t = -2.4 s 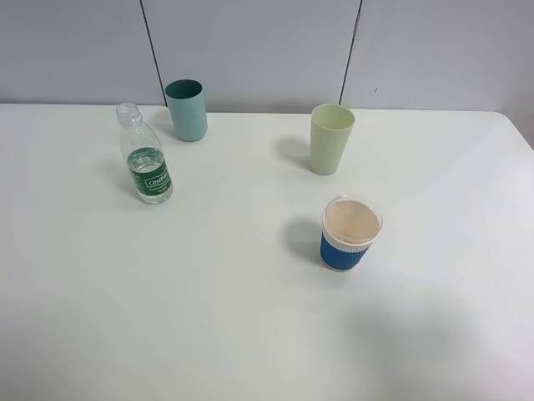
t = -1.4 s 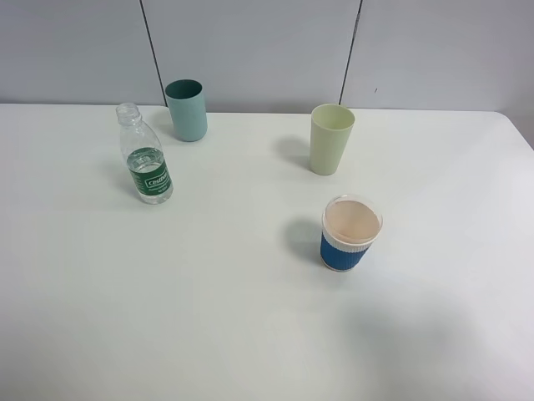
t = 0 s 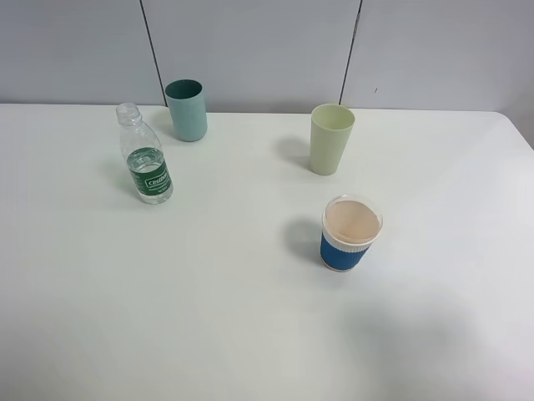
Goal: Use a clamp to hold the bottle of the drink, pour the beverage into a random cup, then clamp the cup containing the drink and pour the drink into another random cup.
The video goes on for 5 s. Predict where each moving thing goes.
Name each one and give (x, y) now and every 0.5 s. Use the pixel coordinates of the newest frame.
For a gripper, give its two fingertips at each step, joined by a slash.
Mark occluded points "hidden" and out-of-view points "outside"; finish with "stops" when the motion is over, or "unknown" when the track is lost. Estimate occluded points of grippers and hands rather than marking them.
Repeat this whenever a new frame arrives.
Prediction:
black robot gripper: outside outside outside outside outside (33, 214)/(6, 179) (81, 213)/(62, 180) (134, 211)/(120, 183) (152, 208)/(134, 187) (159, 203)/(139, 185) (171, 194)/(145, 174)

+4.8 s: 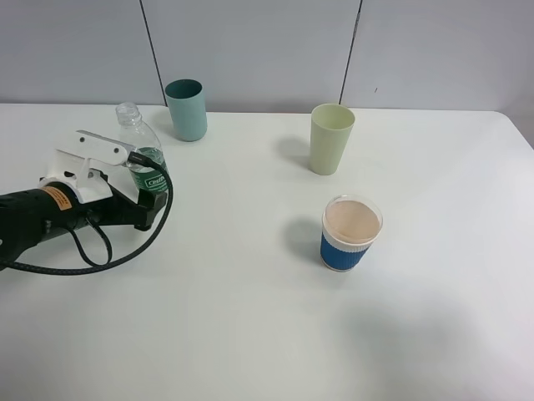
clear water bottle with green label: (145, 158) (145, 158) (145, 158) (145, 158) (144, 157) (142, 156) (144, 153) (162, 143) hidden hidden hidden
black robot gripper: (165, 199)/(141, 179) (180, 186)/(150, 166) (187, 172)/(156, 153) (185, 173)/(154, 154) (174, 175)/(150, 160) (163, 171)/(148, 161) (164, 168)/(150, 158) (185, 158)/(167, 146) (206, 137)/(187, 130) (226, 115)/(206, 114) (237, 95)/(227, 108)

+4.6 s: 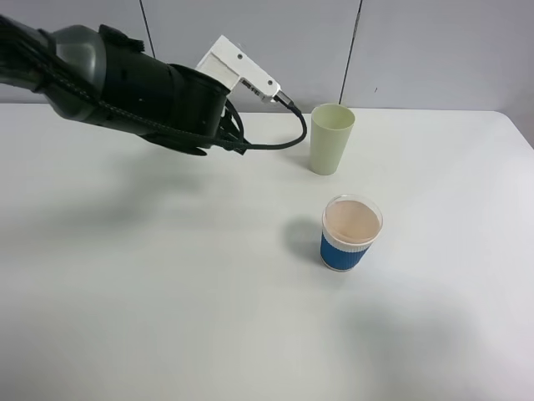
clear water bottle with green label: hidden hidden (250, 84) (258, 81) (265, 78) (273, 76) (279, 74) (283, 72) (282, 69) (281, 65) (281, 64)
black robot gripper: (230, 111)/(210, 111) (238, 91)/(232, 107) (245, 76)/(247, 103) (250, 70)/(254, 98) (256, 65)/(260, 93) (262, 60)/(266, 90) (268, 58)/(269, 88) (273, 55)/(272, 86) (273, 51)/(269, 82) (272, 47)/(266, 78) (273, 46)/(266, 77)

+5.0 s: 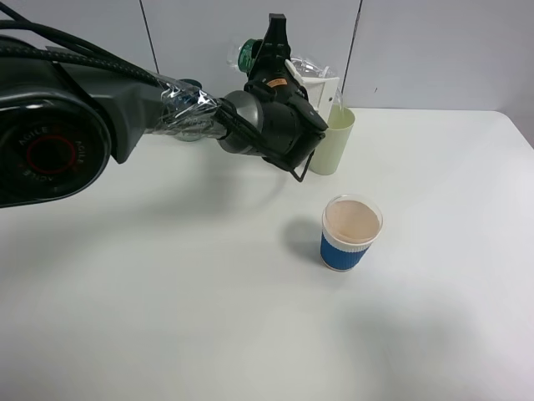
clear water bottle with green label: (281, 64) (280, 64) (278, 63) (277, 62) (278, 60) (279, 58) (282, 56) (285, 53) (289, 50) (293, 47) (293, 47)
black robot gripper: (273, 46)/(266, 77) (272, 45)/(265, 76) (271, 44)/(264, 75) (271, 43)/(263, 74) (272, 40)/(263, 71) (275, 38)/(264, 69) (279, 35)/(266, 66) (284, 32)/(268, 61) (290, 29)/(271, 56) (296, 27)/(274, 51) (297, 27)/(274, 51)

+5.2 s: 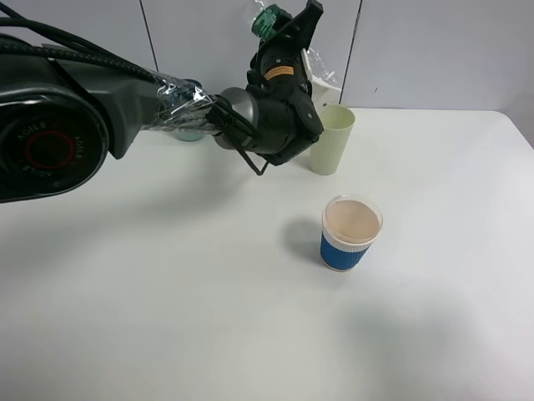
clear water bottle with green label: (292, 48) (284, 33) hidden hidden (263, 11) (212, 58) (161, 105) (123, 145) (137, 159) (142, 163) (148, 169)
black robot gripper: (295, 28)/(274, 53) (282, 13)/(265, 40) outside outside (274, 42)/(253, 29) (227, 86)/(206, 73) (181, 130)/(159, 117) (147, 168)/(125, 155) (161, 180)/(136, 166) (166, 185)/(142, 170) (174, 192)/(147, 175)

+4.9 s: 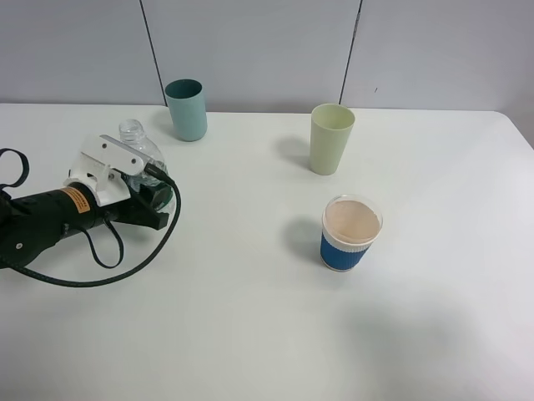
black robot gripper: (171, 191)/(147, 176) (184, 194)/(147, 170) (152, 194)/(116, 171) (109, 175)/(44, 161) (82, 140)/(10, 135) outside outside outside outside outside outside

